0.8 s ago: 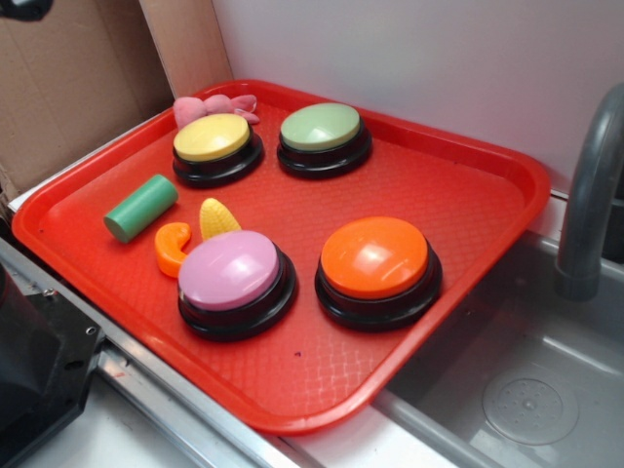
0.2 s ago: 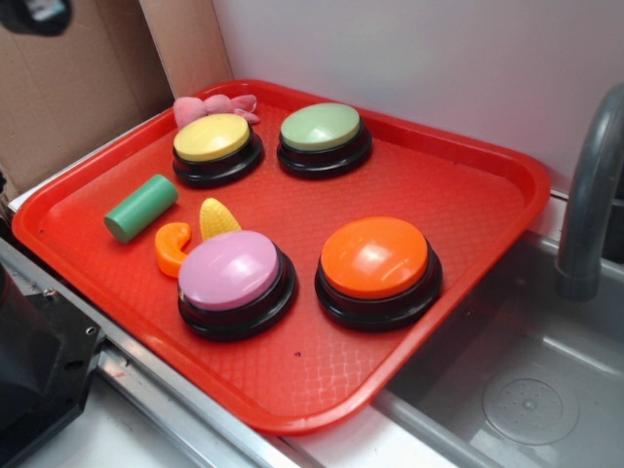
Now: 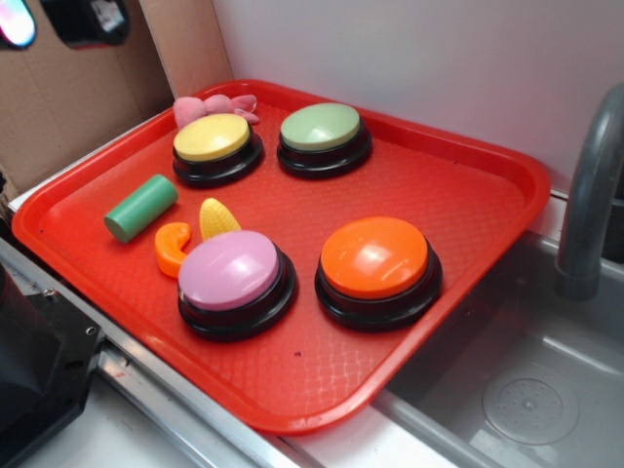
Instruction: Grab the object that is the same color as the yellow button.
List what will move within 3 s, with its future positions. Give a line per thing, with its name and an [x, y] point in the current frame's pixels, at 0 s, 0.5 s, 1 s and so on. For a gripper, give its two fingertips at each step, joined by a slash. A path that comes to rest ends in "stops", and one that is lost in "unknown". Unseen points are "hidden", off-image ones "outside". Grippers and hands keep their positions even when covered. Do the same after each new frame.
yellow toy corn: [220, 223] [220, 223] [220, 223] [222, 223] [223, 222] [212, 191] [178, 97]
robot's right gripper: [32, 51]/[106, 46] [109, 137]/[194, 118] [163, 196]/[242, 180] [189, 235]/[265, 223] [207, 241]/[260, 232] [195, 217]/[247, 212] [160, 106]/[209, 107]

